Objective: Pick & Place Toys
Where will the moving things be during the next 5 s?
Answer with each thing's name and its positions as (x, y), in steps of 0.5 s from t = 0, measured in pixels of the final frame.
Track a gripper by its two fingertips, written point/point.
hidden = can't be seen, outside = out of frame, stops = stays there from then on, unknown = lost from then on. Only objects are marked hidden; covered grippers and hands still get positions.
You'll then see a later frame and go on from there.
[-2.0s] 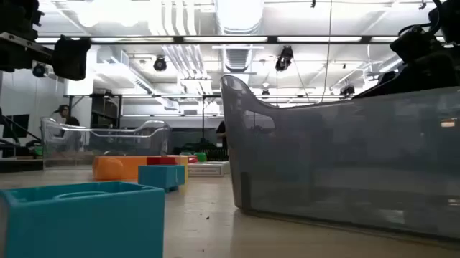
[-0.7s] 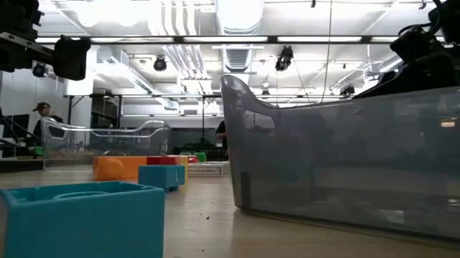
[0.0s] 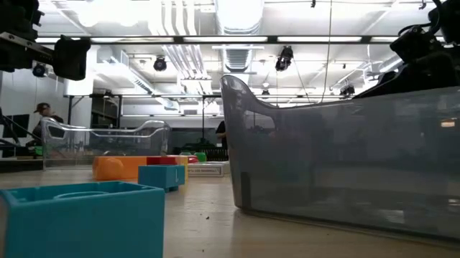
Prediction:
robot's left gripper: (87, 45)/(15, 14) (87, 44)/(16, 12) (103, 52)/(58, 21) (112, 56)/(83, 31) (114, 66)/(94, 45) (120, 65)/(108, 50) (121, 69)/(110, 58) stops
robot's right gripper: (361, 109)/(354, 110) (361, 109)/(354, 110) (352, 78)/(347, 84) (353, 55)/(345, 66) (339, 70)/(337, 79) (312, 106)/(313, 104) (299, 123)/(298, 118) (294, 151)/(292, 144) (296, 164)/(296, 158) (301, 141)/(301, 141) (294, 83)/(294, 83)

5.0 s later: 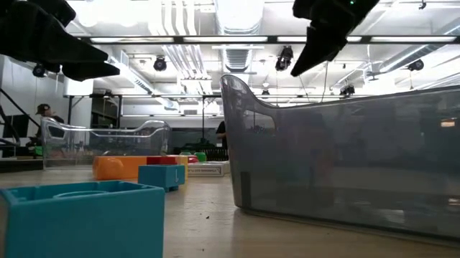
orange foam die: hidden hidden hidden hidden hidden hidden (290, 82) (279, 48) (269, 38) (257, 40) (273, 33)
robot's left gripper: (120, 71)/(107, 58) (119, 74)/(106, 61) (119, 76)/(105, 63) (118, 79)/(104, 68) (118, 80)/(104, 69) (118, 80)/(104, 68) (118, 80)/(104, 68) (119, 76)/(105, 63) (119, 74)/(106, 59) stops
robot's right gripper: (294, 81)/(294, 81) (302, 69)/(302, 72) (311, 114)/(306, 112) (314, 164)/(304, 149) (317, 171)/(308, 158) (319, 154)/(312, 143) (306, 84)/(306, 84) (298, 46)/(298, 49) (287, 53)/(287, 55) (275, 56)/(275, 58) (296, 58)/(293, 62)

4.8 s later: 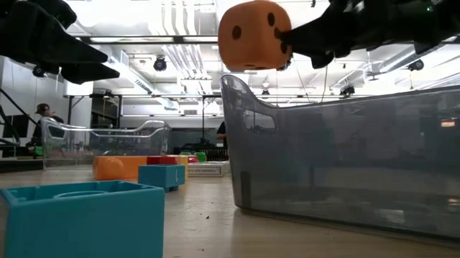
orange foam die: (255, 36) (293, 30) (333, 47) (333, 72) (331, 97) (338, 127) (340, 133) stops
robot's right gripper: (280, 51)/(279, 54) (326, 32)/(320, 38) (358, 54)/(351, 62) (357, 90)/(349, 96) (356, 77)/(340, 91) (329, 22)/(299, 62) outside/(236, 15) (252, 51)/(252, 60) (283, 118)/(286, 115) (284, 143)/(284, 134) (283, 165)/(282, 154)

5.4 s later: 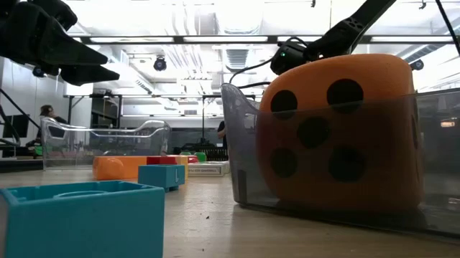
robot's right gripper: (288, 164)/(286, 159) (299, 156)/(297, 151) (308, 120)/(307, 120) (327, 68)/(327, 68) outside (391, 79)/(390, 80) (406, 120)/(404, 120) (409, 140)/(384, 128) (406, 72)/(380, 80) outside/(449, 109) outside

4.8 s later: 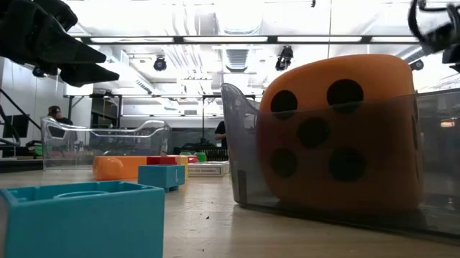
orange foam die: (340, 133) (340, 133) (340, 133) (340, 133) (340, 133) (340, 133) (337, 133) (329, 133) (322, 134) (315, 134) (310, 135)
purple foam die: hidden hidden hidden hidden (418, 81) (415, 36) (424, 35) (425, 50) (422, 52) (420, 54) (418, 56)
robot's left gripper: (119, 76)/(104, 59) (119, 76)/(105, 59) (119, 76)/(105, 59) (119, 75)/(105, 58) (119, 76)/(105, 58) (119, 76)/(105, 59) (119, 77)/(104, 60) (118, 79)/(104, 63) (118, 79)/(104, 63) (118, 79)/(104, 63) (119, 68)/(99, 46)
robot's right gripper: outside outside outside (454, 128)/(448, 126) (422, 80)/(419, 81) outside/(425, 1) outside outside outside/(419, 32) outside outside

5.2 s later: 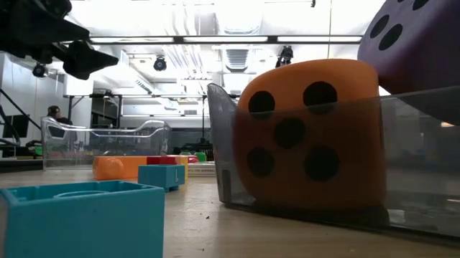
robot's left gripper: (117, 60)/(87, 35) (120, 64)/(101, 47) (107, 50)/(78, 24) (109, 71)/(81, 48) (111, 75)/(92, 56) (112, 76)/(94, 56) (112, 76)/(94, 56) (112, 76)/(94, 56) (112, 76)/(94, 55) (112, 76)/(94, 56) (114, 69)/(98, 43)
robot's right gripper: outside outside/(233, 15) (255, 14)/(246, 28) (239, 56)/(238, 67) (241, 105)/(245, 113) (248, 144)/(253, 151) (252, 161)/(257, 167) (250, 171)/(255, 175) (261, 179)/(265, 177) (261, 174)/(263, 172) (207, 80)/(210, 84)

